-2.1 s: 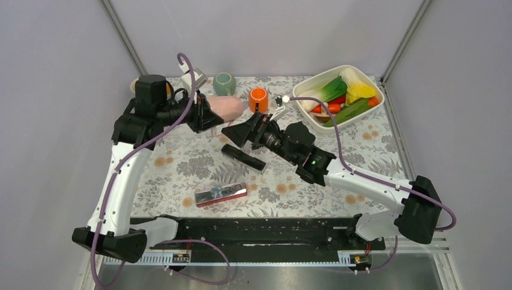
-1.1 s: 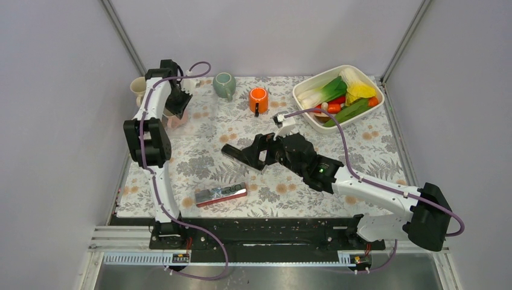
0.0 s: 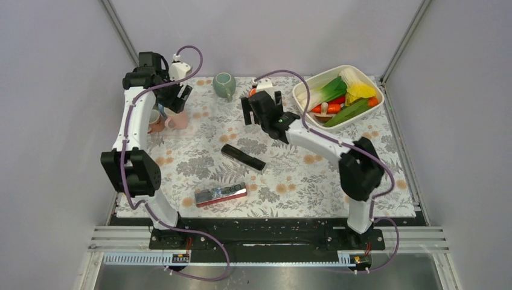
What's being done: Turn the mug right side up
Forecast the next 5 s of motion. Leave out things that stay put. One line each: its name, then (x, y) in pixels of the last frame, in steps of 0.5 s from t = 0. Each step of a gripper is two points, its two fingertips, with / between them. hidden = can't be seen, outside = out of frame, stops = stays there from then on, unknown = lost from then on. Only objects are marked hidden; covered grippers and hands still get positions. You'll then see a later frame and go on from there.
orange mug with black handle: (258, 100) hidden (260, 99) (260, 97) (259, 89) (256, 84) stops
robot's left gripper: (167, 100)/(183, 109) (177, 115)/(191, 125) (180, 116)/(194, 127) (178, 116)/(192, 128) (173, 114)/(190, 127) (175, 118)/(191, 130) (194, 123)/(209, 135) (183, 134)/(205, 147) (212, 117)/(233, 120) (224, 96)/(242, 92) (225, 93)/(236, 90)
robot's right gripper: (250, 113)/(272, 109) (252, 110)/(267, 106) (262, 108)/(272, 107) (261, 110)/(270, 109) (264, 112)/(264, 112) (272, 123)/(273, 123) (281, 120)/(296, 116) (304, 161)/(327, 160) (301, 139)/(324, 139) (300, 126)/(324, 126) (307, 121)/(333, 120)

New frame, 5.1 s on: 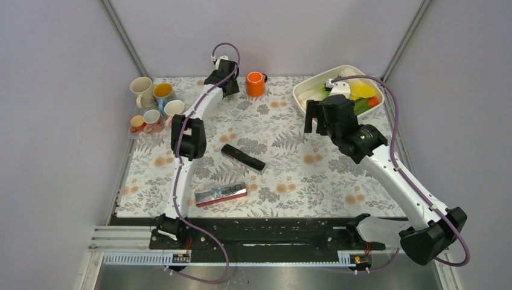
green mug: (224, 85) (227, 86) (231, 98) (238, 108) (248, 109) (259, 81) (274, 84) (292, 106) (282, 126) hidden hidden
robot's left gripper: (226, 92)/(233, 90) (228, 95)/(231, 94) (229, 117)/(233, 117) (231, 122)/(233, 122) (240, 120)/(244, 119) (251, 92)/(253, 92) (268, 98)/(270, 96) (252, 109)/(265, 109) (257, 93)/(271, 110) (261, 108)/(274, 127) (269, 120)/(271, 123)
robot's right gripper: (309, 120)/(335, 120) (331, 117)/(359, 121) (335, 122)/(363, 126) (343, 128)/(369, 134) (293, 116)/(315, 117) (277, 82)/(282, 91) (275, 81)/(274, 84) (283, 105)/(285, 105) (281, 152)/(281, 150) (279, 143)/(278, 141) (275, 147)/(275, 143)

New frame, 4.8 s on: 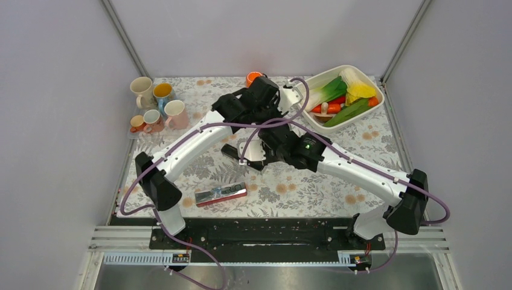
green mug: hidden hidden (230, 121) (231, 119) (231, 117) (221, 103) (202, 93) (198, 96) stops
robot's left gripper: (269, 118)/(271, 122) (247, 118)/(247, 118) (237, 107)/(237, 107) (220, 93)/(235, 99) (223, 116)/(224, 117) (210, 102)/(211, 103) (187, 95)/(189, 95) (186, 97)/(188, 97) (179, 92)/(192, 93) (181, 75)/(201, 76) (216, 89)/(235, 92)
robot's right gripper: (276, 144)/(276, 141) (270, 147)/(272, 126) (267, 149)/(271, 127) (269, 155)/(277, 134) (272, 155)/(280, 134) (272, 155)/(281, 133) (273, 153)/(282, 132) (274, 146)/(287, 126) (270, 87)/(291, 85) (255, 58)/(266, 69) (260, 57)/(268, 70)

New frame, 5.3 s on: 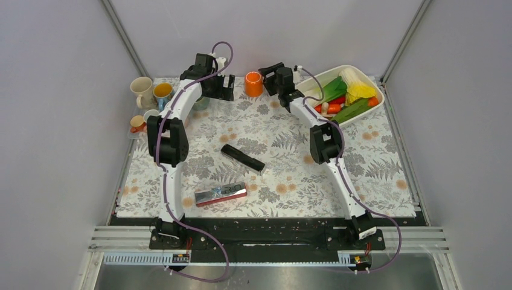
orange mug with black handle: (254, 84) (249, 85) (243, 98) (244, 99) (243, 100) (242, 105) (244, 112) (244, 113) (247, 108) (264, 96) (275, 104)
robot's left gripper: (215, 96)/(233, 99) (217, 89)/(234, 93) (218, 89)/(235, 95) (217, 89)/(233, 95) (217, 89)/(233, 95) (220, 100)/(235, 101) (229, 115)/(244, 114) (236, 124)/(242, 125) (240, 122)/(242, 123) (261, 114)/(263, 114) (267, 122)/(268, 122)
robot's right gripper: (259, 70)/(264, 83) (253, 80)/(257, 89) (245, 92)/(256, 98) (247, 88)/(259, 89) (247, 96)/(255, 102) (237, 110)/(244, 115) (244, 113)/(257, 120) (274, 123)/(291, 128) (277, 125)/(293, 129) (270, 111)/(278, 120) (269, 102)/(270, 103)

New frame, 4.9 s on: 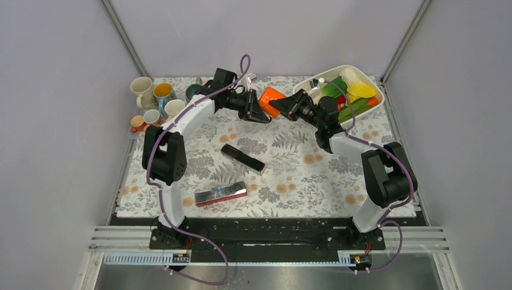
orange mug with black handle: (272, 103) (291, 117) (288, 151) (287, 163) (288, 163) (288, 163) (287, 161) (270, 145) (206, 107) (205, 115) (201, 120)
robot's left gripper: (268, 122)/(269, 122) (243, 112)/(255, 115) (240, 105)/(253, 111) (244, 112)/(257, 117) (251, 117)/(266, 125) (263, 125)/(276, 134) (273, 150)/(280, 160) (265, 137)/(266, 138) (195, 108)/(197, 108) (195, 115)/(196, 116) (189, 122)/(193, 123)
robot's right gripper: (270, 103)/(271, 105) (285, 124)/(286, 123) (296, 163)/(296, 162) (294, 175)/(293, 173) (291, 177)/(286, 159) (303, 156)/(318, 136) (313, 148)/(335, 145) (312, 147)/(333, 144) (309, 148)/(329, 146) stops

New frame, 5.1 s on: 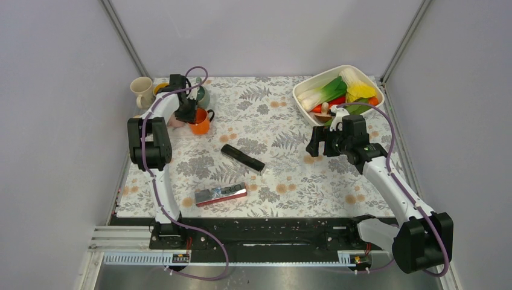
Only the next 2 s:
robot's left gripper: (189, 122)/(194, 123) (188, 114)/(199, 115) (181, 97)/(201, 99) (168, 148)/(191, 152) (160, 162)/(184, 163)
robot's right gripper: (307, 148)/(327, 146) (306, 149)/(326, 147) (310, 144)/(330, 144) (331, 132)/(354, 137) (332, 135)/(354, 141)

